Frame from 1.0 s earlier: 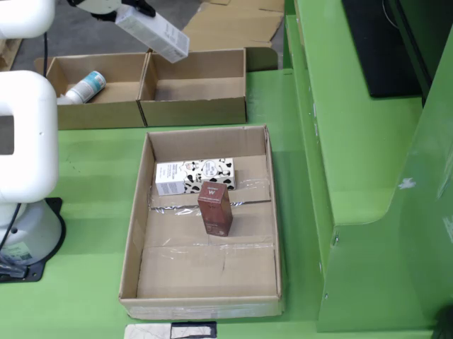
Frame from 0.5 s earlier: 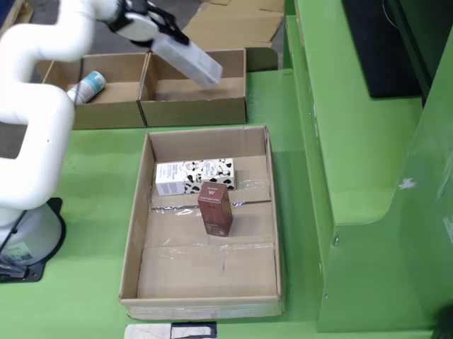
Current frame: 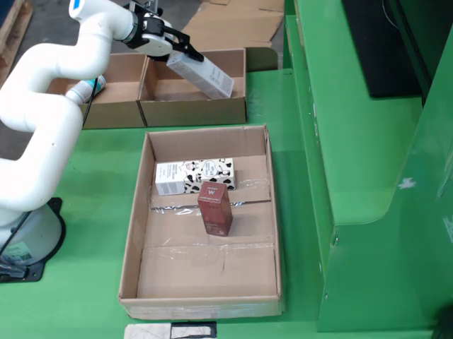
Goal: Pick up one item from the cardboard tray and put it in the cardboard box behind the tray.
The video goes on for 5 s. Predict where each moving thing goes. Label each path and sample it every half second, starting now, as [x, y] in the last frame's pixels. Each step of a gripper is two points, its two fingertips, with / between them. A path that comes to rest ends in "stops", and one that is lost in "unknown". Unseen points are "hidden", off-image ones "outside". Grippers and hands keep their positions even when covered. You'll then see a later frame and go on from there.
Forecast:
white rectangular carton: [200, 75] [200, 72] [200, 72] [199, 72] [194, 71] stops
robot's right gripper: [191, 64]/[204, 59] [191, 59]/[204, 55] [191, 59]/[204, 55] [182, 59]/[207, 53] [173, 57]/[206, 49] [173, 58]/[206, 49] [173, 58]/[206, 49] [173, 58]/[206, 49] [173, 58]/[206, 49] [173, 58]/[206, 49] [177, 59]/[209, 50]

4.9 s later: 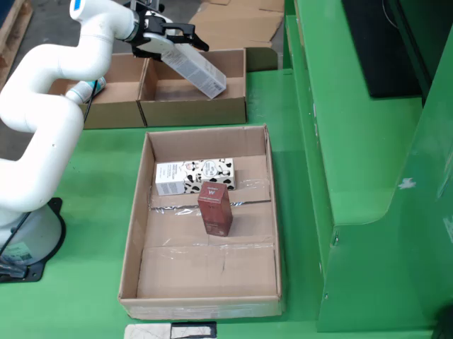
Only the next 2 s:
white rectangular carton: [193, 69] [199, 67] [200, 68] [195, 77] [189, 87]
robot's right gripper: [176, 59]/[209, 50] [185, 64]/[217, 54] [192, 68]/[224, 56] stops

